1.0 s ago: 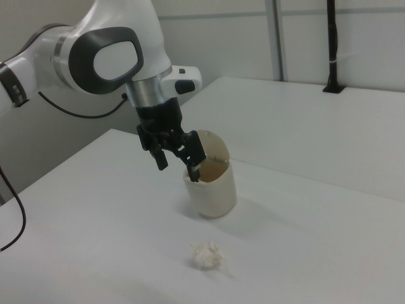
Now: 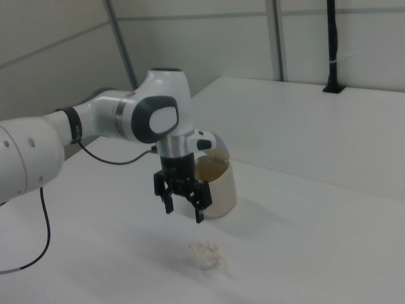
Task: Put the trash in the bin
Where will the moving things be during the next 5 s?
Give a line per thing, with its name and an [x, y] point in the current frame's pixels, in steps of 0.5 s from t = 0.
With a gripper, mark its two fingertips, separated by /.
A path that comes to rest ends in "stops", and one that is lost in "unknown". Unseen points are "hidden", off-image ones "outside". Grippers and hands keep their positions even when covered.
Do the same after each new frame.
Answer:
crumpled white tissue: [206, 256] [206, 256] [206, 255] [206, 237] [206, 189] hidden hidden hidden hidden hidden hidden
gripper: [200, 221]/[172, 212] [205, 246]/[179, 240] [199, 255]/[188, 253] [195, 237]/[194, 237] [194, 193]/[193, 193] [201, 150]/[200, 150] [204, 157]/[190, 156] [213, 168]/[186, 163] [204, 174]/[176, 166] [197, 170]/[170, 162] [189, 175]/[162, 166]

